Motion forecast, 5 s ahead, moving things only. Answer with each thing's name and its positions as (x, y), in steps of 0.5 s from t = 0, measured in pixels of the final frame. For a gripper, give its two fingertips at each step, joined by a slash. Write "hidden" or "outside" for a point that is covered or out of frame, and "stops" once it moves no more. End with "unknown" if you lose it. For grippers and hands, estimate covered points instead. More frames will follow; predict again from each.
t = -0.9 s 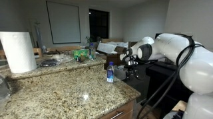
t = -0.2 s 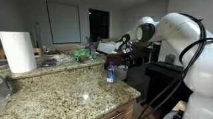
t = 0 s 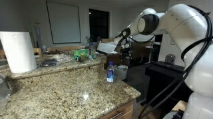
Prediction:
water bottle with blue cap: (110, 73) (110, 73) (110, 73) (110, 73) (110, 73) (110, 73) (110, 73) (111, 73) (111, 73) (111, 72) (114, 68)
gripper: (131, 61)/(124, 63) (130, 55)/(122, 56) (126, 54)/(118, 55) (119, 47)/(112, 47) (117, 54)/(109, 54) (113, 59)/(106, 60) (115, 63)/(109, 64) (114, 63)/(107, 64) (115, 64)/(110, 65) (114, 63)/(111, 64) (116, 60)/(114, 61)

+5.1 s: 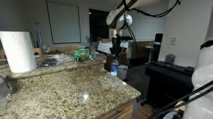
water bottle with blue cap: (115, 67) (128, 59) (131, 63) (128, 68) (125, 73) (124, 75) (122, 77) (121, 80) (121, 80) hidden hidden
gripper: (118, 58)/(115, 59) (130, 51)/(128, 52) (135, 58)/(132, 58) (134, 61)/(131, 61) (131, 66)/(129, 65) (129, 71)/(126, 69) (127, 74)/(124, 72) (125, 75)/(123, 74) (126, 75)/(124, 74) (127, 75)/(123, 74) (130, 64)/(124, 64)

